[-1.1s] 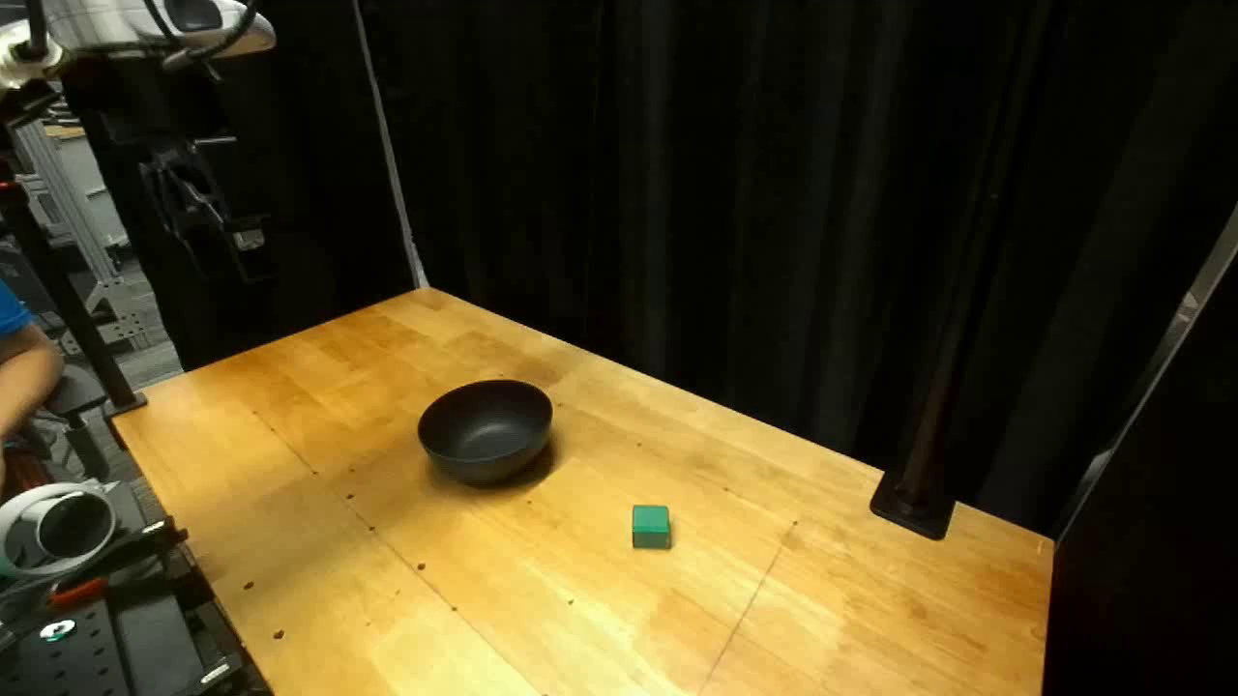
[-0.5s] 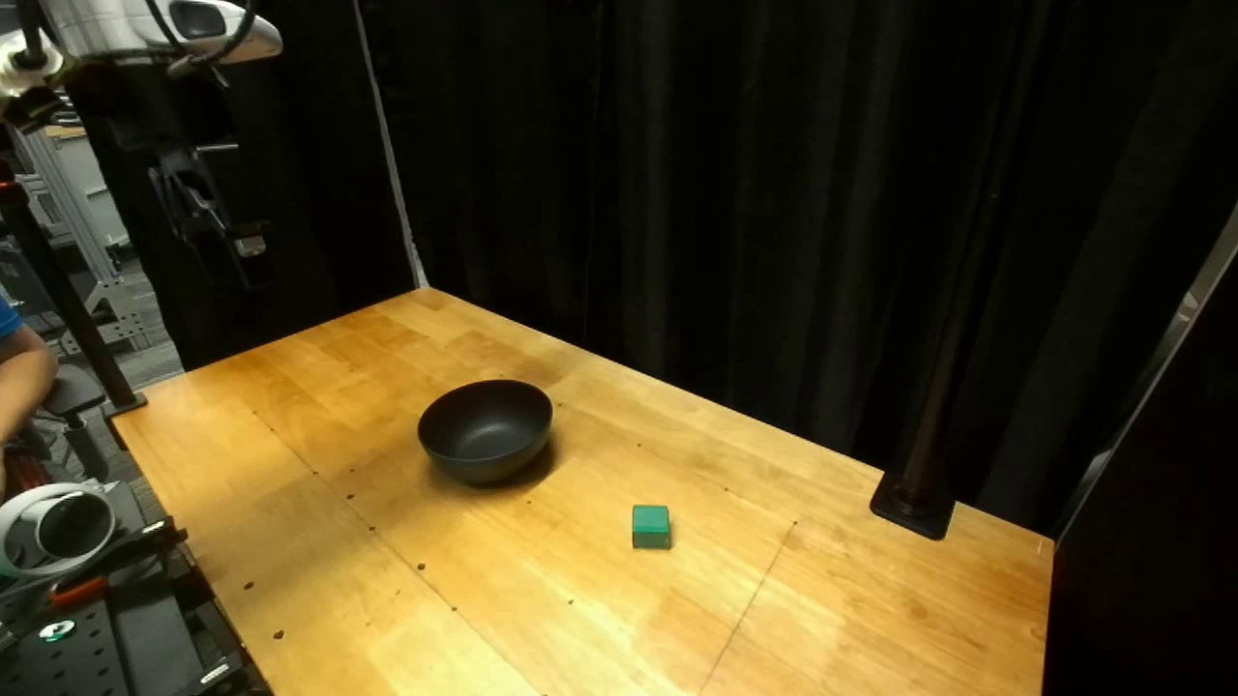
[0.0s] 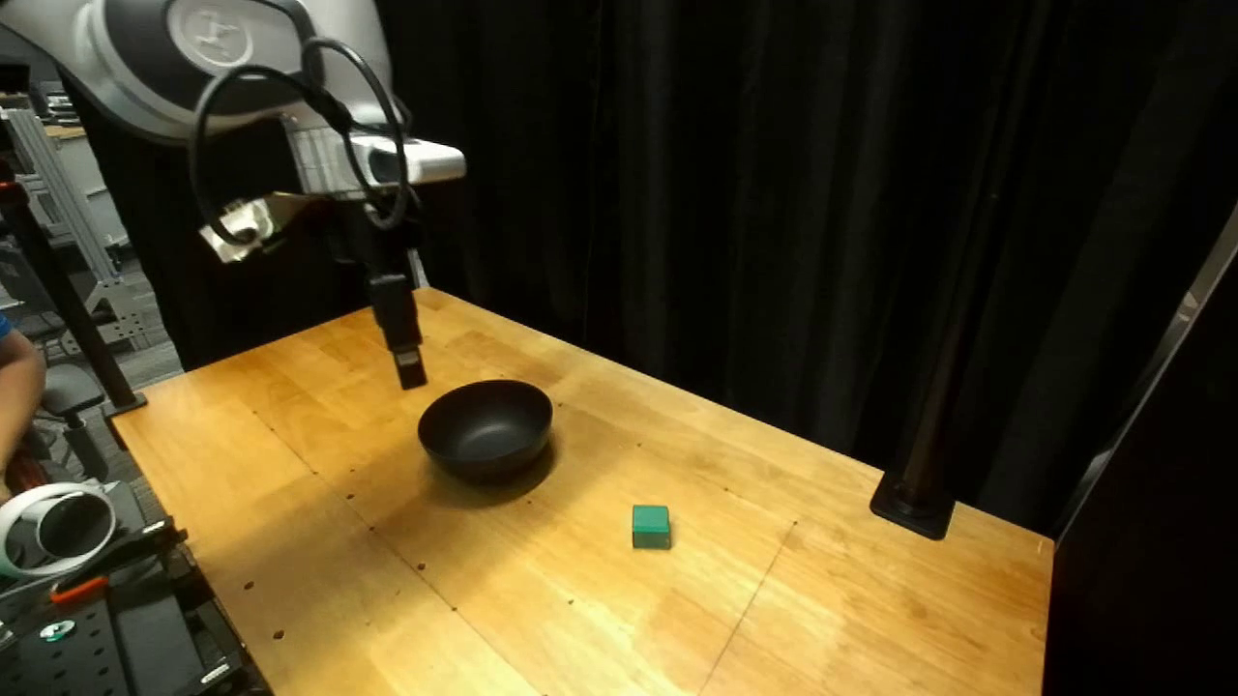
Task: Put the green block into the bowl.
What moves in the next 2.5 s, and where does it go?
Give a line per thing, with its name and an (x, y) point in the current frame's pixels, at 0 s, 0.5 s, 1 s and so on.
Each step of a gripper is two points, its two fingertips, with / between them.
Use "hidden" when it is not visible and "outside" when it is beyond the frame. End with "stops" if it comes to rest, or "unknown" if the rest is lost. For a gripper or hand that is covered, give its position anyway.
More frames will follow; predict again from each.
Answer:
green block: (652, 526) (652, 526) (652, 526) (646, 526) (614, 474) (526, 405)
gripper: (418, 386)/(407, 358) (580, 471)/(580, 422) (655, 536)/(670, 477) (663, 553)/(675, 524) (628, 510)/(642, 487) (533, 411)/(551, 393)

